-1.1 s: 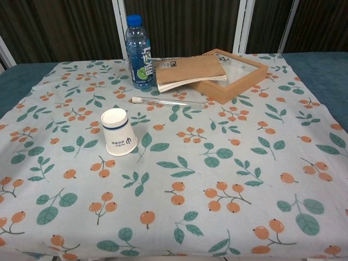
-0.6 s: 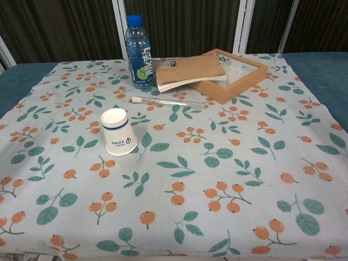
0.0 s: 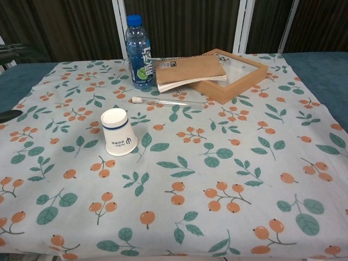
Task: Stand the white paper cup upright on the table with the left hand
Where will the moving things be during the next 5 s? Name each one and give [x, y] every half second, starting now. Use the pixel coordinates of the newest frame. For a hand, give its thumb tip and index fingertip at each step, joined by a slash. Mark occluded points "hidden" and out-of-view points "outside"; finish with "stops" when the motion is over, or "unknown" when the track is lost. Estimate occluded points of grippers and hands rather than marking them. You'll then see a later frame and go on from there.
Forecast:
white paper cup: [119, 132] [119, 132] [119, 132] [119, 132] [118, 131] [130, 116] [130, 110] [116, 122] [111, 127] stops
left robot hand: [22, 113]/[46, 57] [81, 125]/[116, 81] [111, 142]/[147, 106] [111, 140]/[145, 107] [110, 133]/[129, 120] [121, 117]/[135, 101] [119, 109]/[127, 93] [107, 119]/[114, 101] [104, 120]/[112, 92] [103, 120]/[122, 85] [103, 128]/[136, 92]

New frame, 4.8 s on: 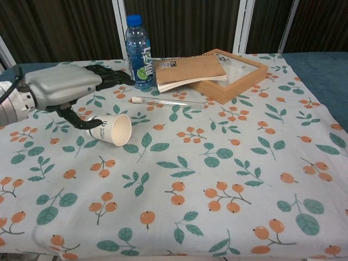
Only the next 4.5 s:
white paper cup: [110, 129] [110, 129] [110, 129] [110, 129] [112, 124] [122, 111] [121, 109] [116, 112] [112, 116] [103, 120]
left robot hand: [102, 122]/[134, 84] [105, 137]/[140, 105] [107, 145]/[143, 116] [108, 142]/[136, 121] [112, 135]/[133, 122] [123, 115]/[137, 102] [121, 108]/[131, 92] [114, 110]/[120, 91] [108, 108]/[112, 85] [97, 93]/[99, 64]

